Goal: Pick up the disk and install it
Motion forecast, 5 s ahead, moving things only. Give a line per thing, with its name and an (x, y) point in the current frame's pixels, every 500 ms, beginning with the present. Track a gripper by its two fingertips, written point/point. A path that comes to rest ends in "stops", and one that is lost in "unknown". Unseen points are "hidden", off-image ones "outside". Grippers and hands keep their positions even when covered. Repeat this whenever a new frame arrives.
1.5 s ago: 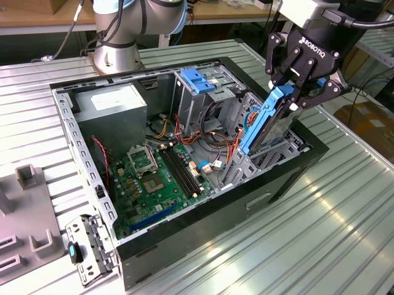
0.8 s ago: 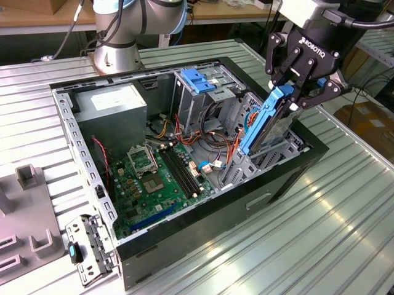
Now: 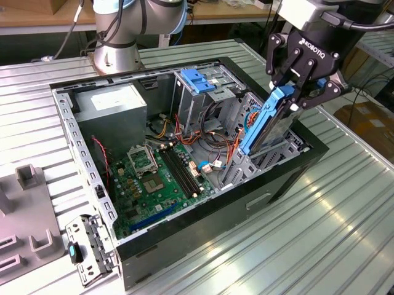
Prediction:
hard disk in blue caddy: (280, 118) (278, 122) (275, 126) (273, 130) (272, 132) (270, 135) (268, 138) (267, 139) (265, 143) (254, 155) (252, 158)
gripper: (273, 103)/(284, 115) (272, 105)/(283, 116) (268, 113)/(279, 124) (266, 117)/(276, 128) (264, 120)/(275, 131) (262, 124)/(272, 134) (261, 126)/(270, 137) (259, 128)/(269, 139) (259, 129)/(269, 139) (258, 127)/(270, 141) (257, 126)/(272, 142)

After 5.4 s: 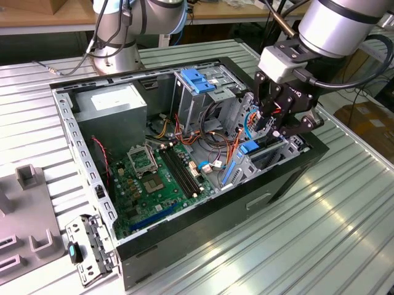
gripper: (259, 127)/(271, 140) (266, 133)/(267, 134) (266, 133)/(267, 134) (266, 133)/(267, 134) (266, 133)/(267, 134) (269, 132)/(269, 133) (279, 128)/(280, 128) (281, 128)/(281, 128) stops

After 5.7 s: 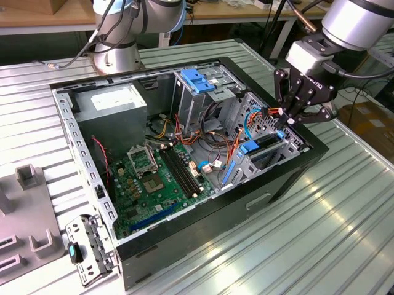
gripper: (282, 126)/(282, 126) (284, 122)/(284, 123) (284, 121)/(285, 122) (287, 120)/(287, 120) (290, 118)/(290, 118) (292, 115)/(292, 116) (292, 111)/(292, 111) (289, 107)/(290, 107) (288, 108)/(288, 108) (287, 105)/(287, 105) (285, 102)/(285, 102)

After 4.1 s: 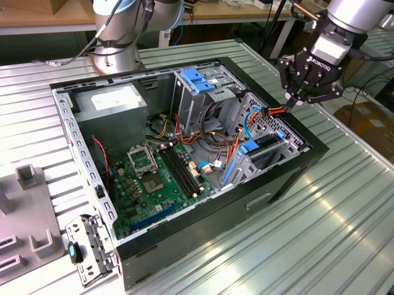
gripper: (288, 108)/(288, 108) (287, 104)/(287, 104) (285, 102)/(285, 103) (279, 101)/(290, 106) (279, 102)/(290, 106) (279, 103)/(291, 107) (279, 104)/(291, 107) (279, 105)/(290, 108) stops

